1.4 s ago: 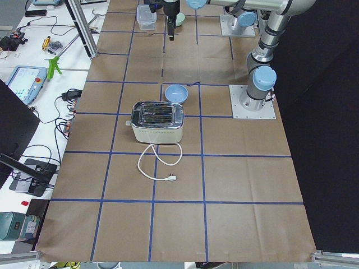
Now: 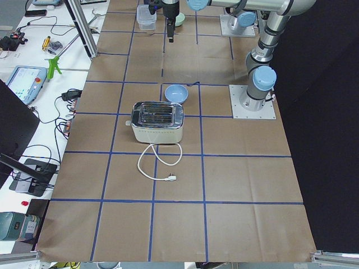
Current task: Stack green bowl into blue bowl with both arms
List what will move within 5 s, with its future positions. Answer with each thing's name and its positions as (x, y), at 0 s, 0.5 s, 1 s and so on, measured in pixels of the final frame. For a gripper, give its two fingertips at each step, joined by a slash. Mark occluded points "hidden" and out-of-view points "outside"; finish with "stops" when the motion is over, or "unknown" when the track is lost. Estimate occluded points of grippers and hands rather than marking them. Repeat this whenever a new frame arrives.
blue bowl: (176, 94) (176, 94) (176, 94) (176, 94) (176, 93) (176, 93) (170, 78) (166, 65) (164, 58) (163, 52) (163, 52)
robot's left gripper: (172, 42)/(173, 31) (174, 53)/(176, 42) (177, 77)/(178, 66) (178, 91)/(179, 81) (179, 93)/(179, 84) (178, 90)/(178, 88) (173, 74)/(173, 73) (166, 52)/(166, 51) (164, 45)/(164, 44) (168, 48)/(168, 47) (164, 44)/(168, 37)
robot's right gripper: outside outside outside outside (180, 7)/(181, 1) (179, 14)/(181, 8) (180, 16)/(180, 11) (180, 14)/(180, 13) (176, 9)/(176, 9) outside outside

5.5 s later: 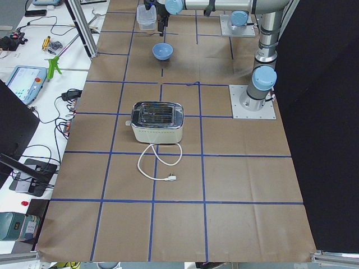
green bowl: hidden hidden (163, 31) (161, 40) (161, 44) (163, 46) (163, 47) stops
robot's left gripper: (164, 37)/(168, 27) (172, 41)/(174, 31) (173, 43)/(175, 33) stops
robot's right gripper: outside (170, 3)/(170, 3) (168, 22)/(168, 22) (166, 34)/(166, 33) (165, 38)/(165, 38) (167, 40)/(167, 39) (167, 42)/(168, 39) (161, 33)/(163, 26) (165, 8)/(167, 1) outside outside

